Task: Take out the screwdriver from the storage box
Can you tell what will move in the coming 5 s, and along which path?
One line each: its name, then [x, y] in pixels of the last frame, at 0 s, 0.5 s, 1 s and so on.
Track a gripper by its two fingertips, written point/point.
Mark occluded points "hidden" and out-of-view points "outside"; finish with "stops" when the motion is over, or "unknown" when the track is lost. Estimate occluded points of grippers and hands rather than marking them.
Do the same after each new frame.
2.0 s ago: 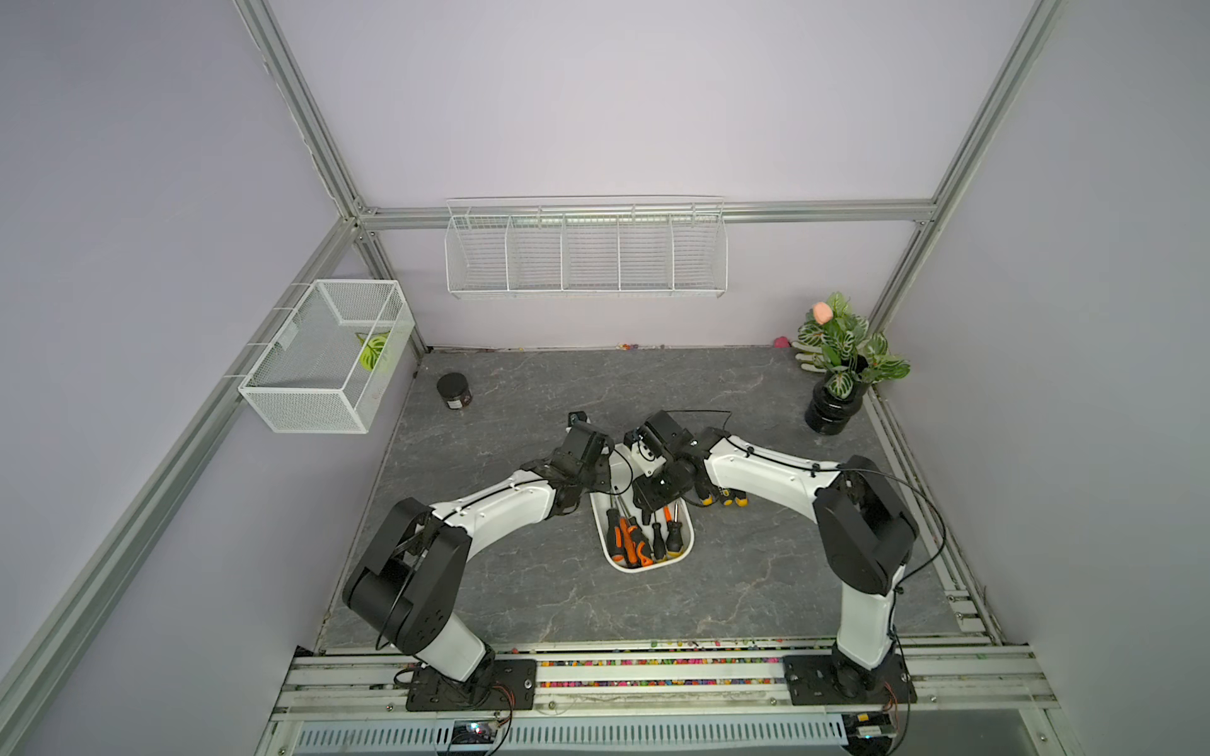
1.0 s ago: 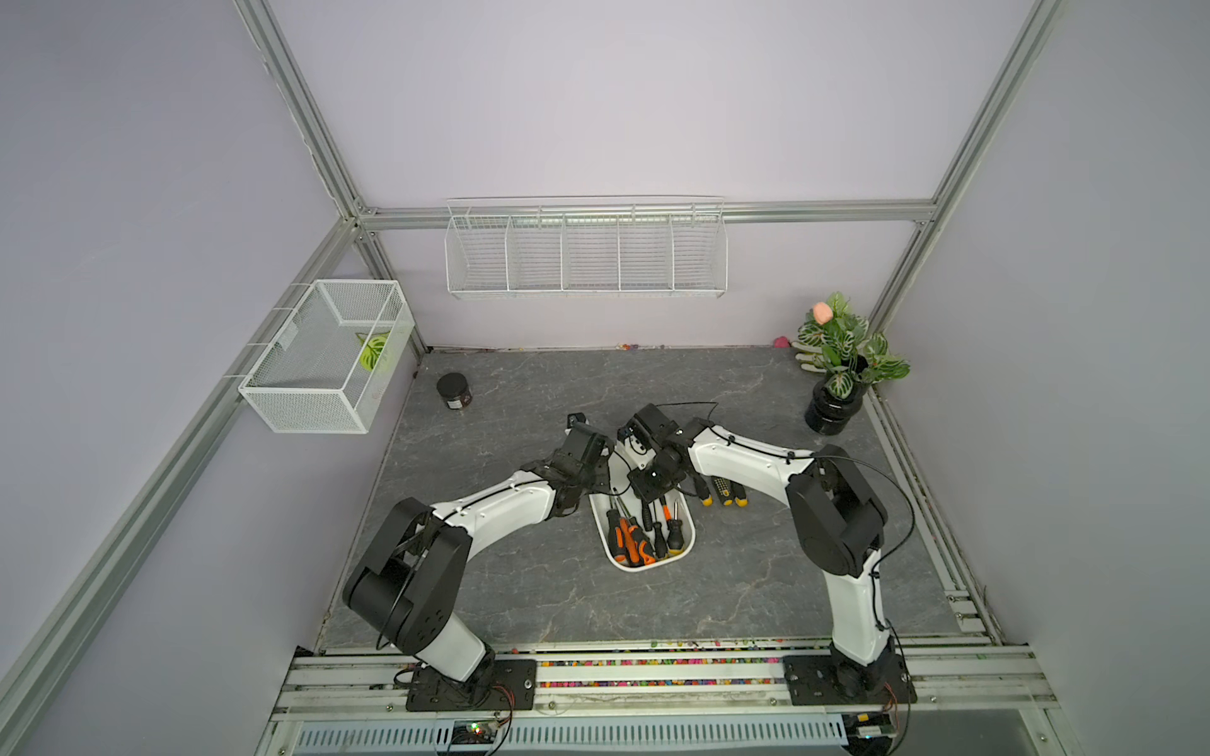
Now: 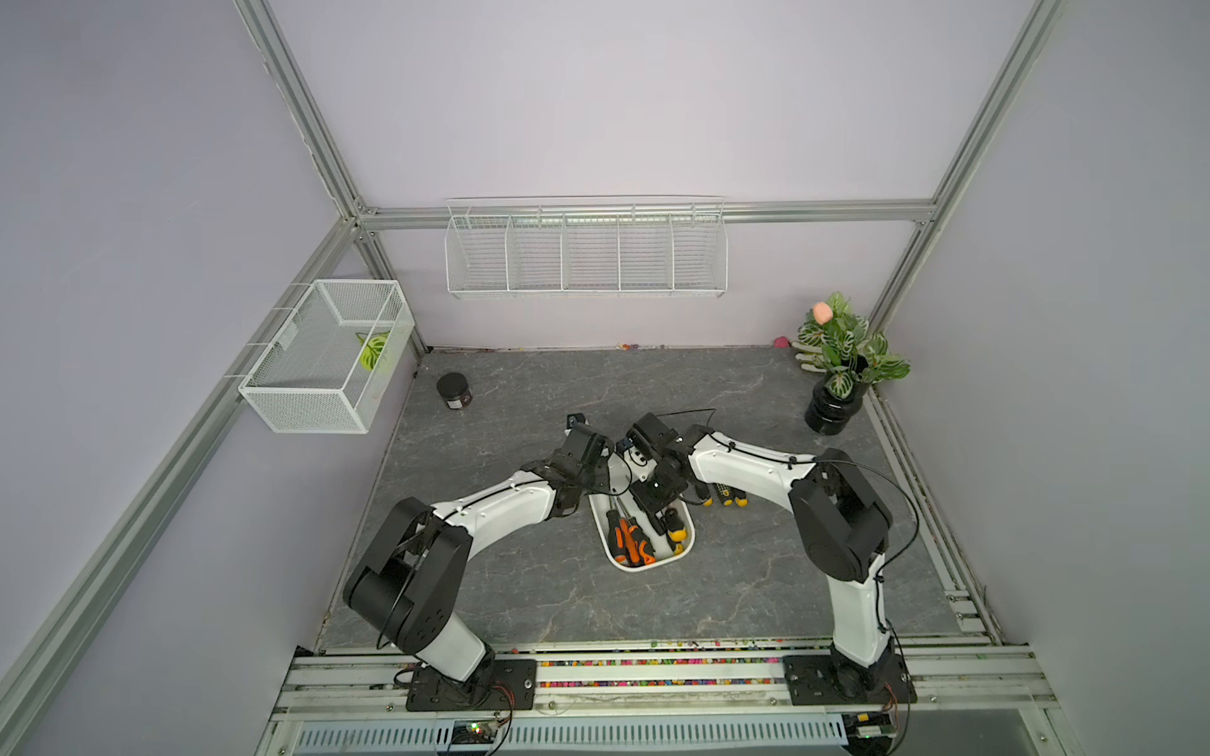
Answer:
black screwdriver: [660, 514] [660, 501] [669, 481] [693, 473] [724, 475] [754, 476] stops
right gripper: [654, 512]/[662, 508] [654, 502]/[662, 498] [664, 483]/[672, 479] [690, 474]/[697, 471] [720, 474]/[728, 472] [751, 474]/[758, 472] [746, 476]/[755, 474] [743, 476]/[758, 474] [736, 479]/[751, 477] [701, 491]/[717, 488] [671, 515]/[686, 510]

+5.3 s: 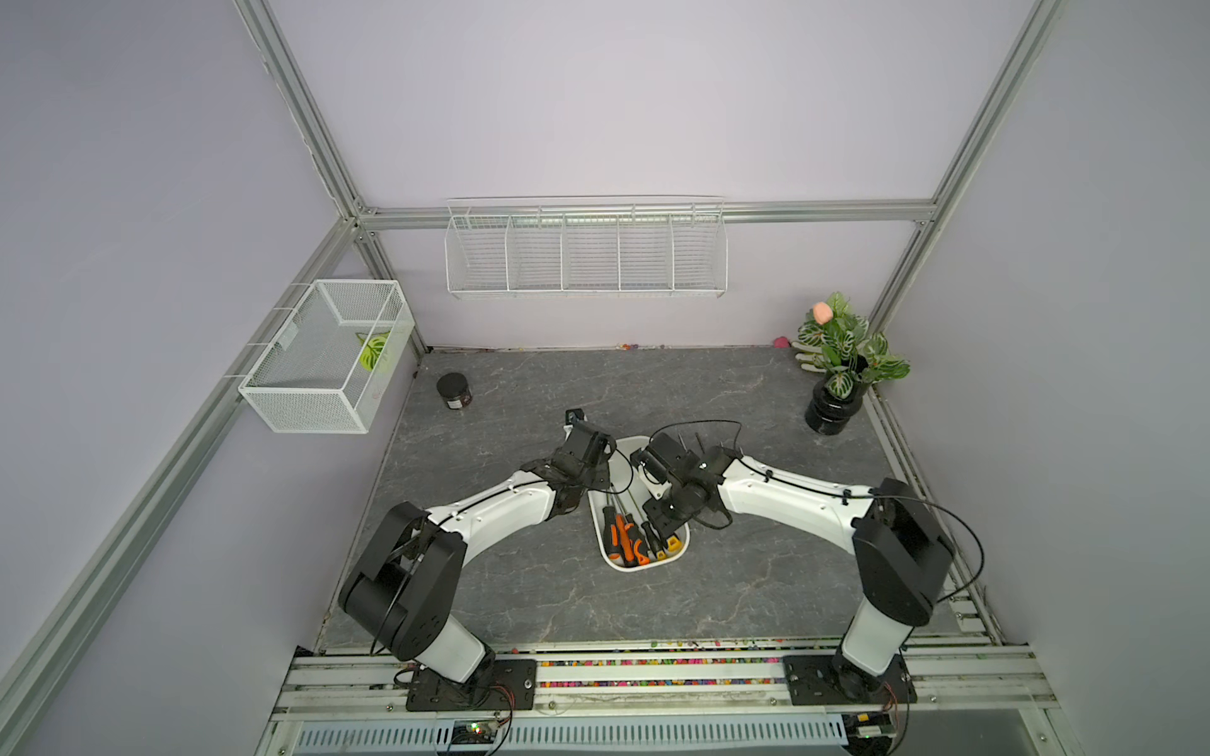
slim black and orange screwdriver: [656, 497] [659, 497] [663, 496] [665, 495] [664, 494] [668, 487] [697, 476] [760, 469] [763, 472] stops
right gripper: [652, 529]/[667, 524] [650, 511]/[665, 504] [650, 504]/[665, 496] [652, 500]/[667, 492] [655, 496]/[664, 491] [662, 491]/[670, 487] [692, 479]/[700, 476] [754, 471]/[762, 469] stops

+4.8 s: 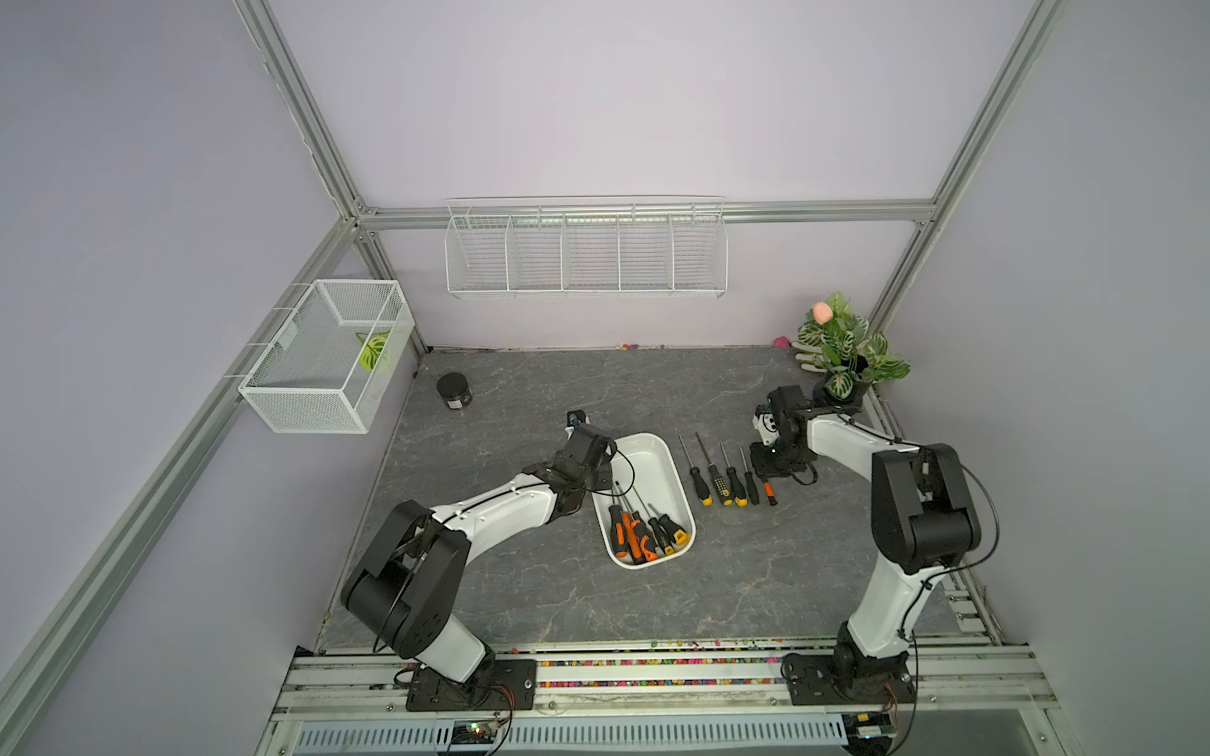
right gripper: [762, 476]/[769, 474] [758, 473]/[769, 471] [755, 469]/[769, 468] [734, 476]/[749, 473] [700, 521]/[716, 517] [666, 530]/[682, 524] [661, 529]/[676, 522] [663, 531]/[680, 523] [668, 531]/[685, 522] [674, 528]/[688, 519] [677, 515]/[691, 507]

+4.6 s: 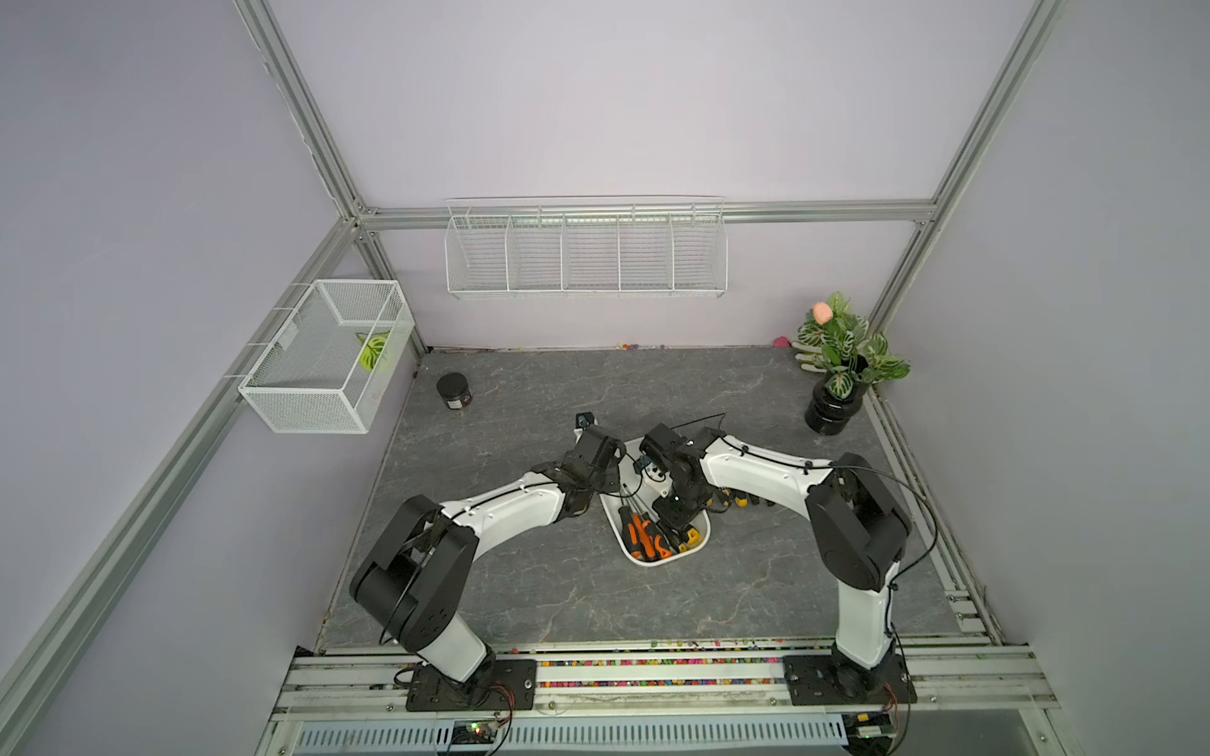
stubby black and yellow screwdriver: [684, 525] [687, 510] [711, 494] [752, 479] [781, 472] stops
right gripper: [675, 527]/[688, 518] [678, 512]/[691, 504] [703, 496]/[716, 490] [744, 482]/[757, 476] [773, 474]/[786, 469] [777, 475]/[791, 471] [774, 477]/[787, 474] [772, 478]/[788, 474] [771, 477]/[788, 473] [770, 472]/[787, 469] [762, 469]/[779, 465]

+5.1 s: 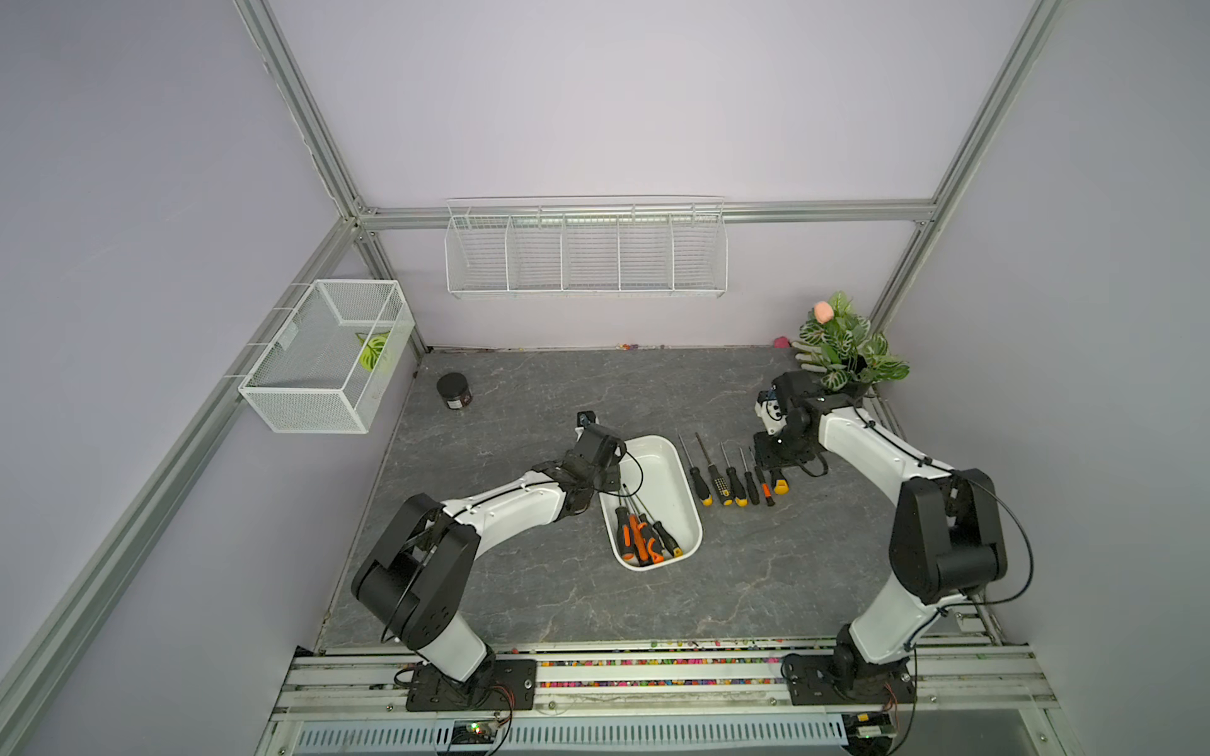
right gripper: [760, 469]/[777, 465] [724, 490]/[741, 486] [678, 523]/[695, 518] [639, 548]/[656, 542] [640, 545]/[656, 539] [643, 541]/[658, 533] [643, 539]/[654, 531] [648, 522]/[660, 516] [648, 526]/[662, 521] stops

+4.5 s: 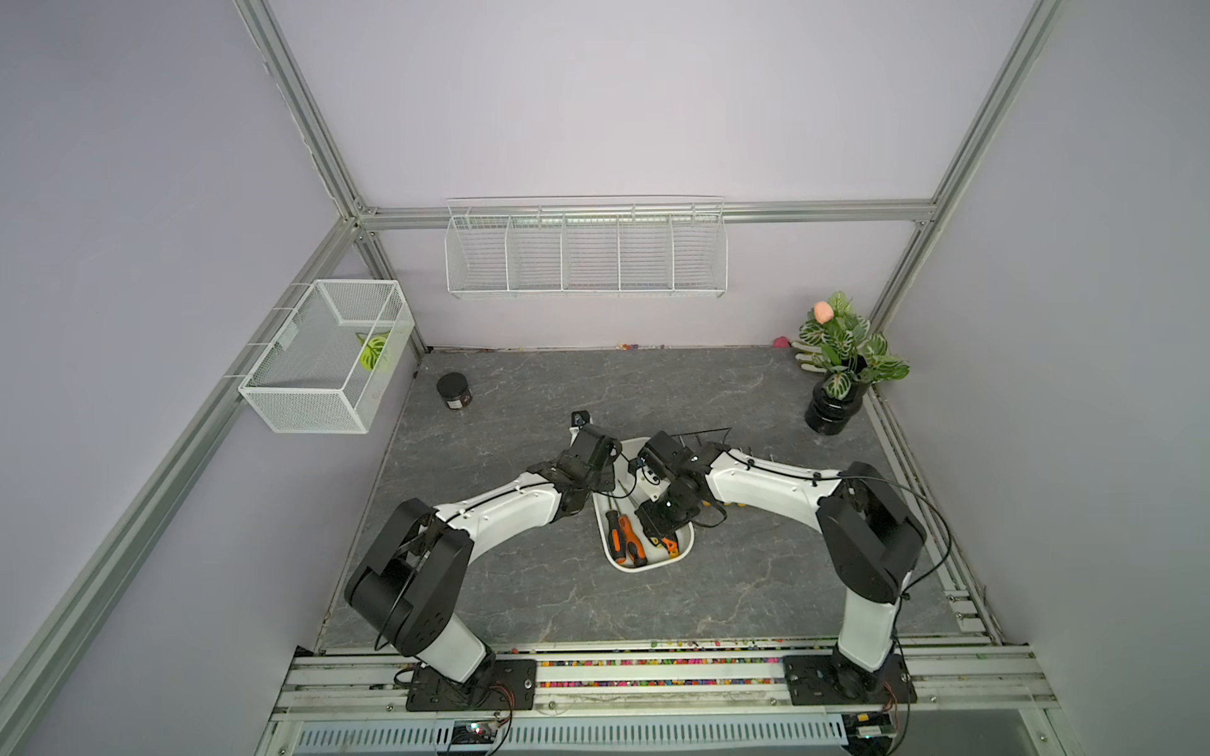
stubby orange and black screwdriver: [665, 537] [667, 537] [668, 537] [669, 537] [673, 531] [684, 516] [741, 495] [800, 482] [822, 484] [815, 493] [800, 489]
right gripper: [647, 531]/[664, 525] [650, 531]/[666, 525] [654, 531]/[669, 525] [658, 531]/[671, 525] [663, 526]/[675, 520] [673, 511]/[685, 505] [732, 491]/[743, 487] [794, 479]/[805, 477] [816, 480]/[827, 480] [809, 487]/[821, 487] [794, 486]/[805, 484]

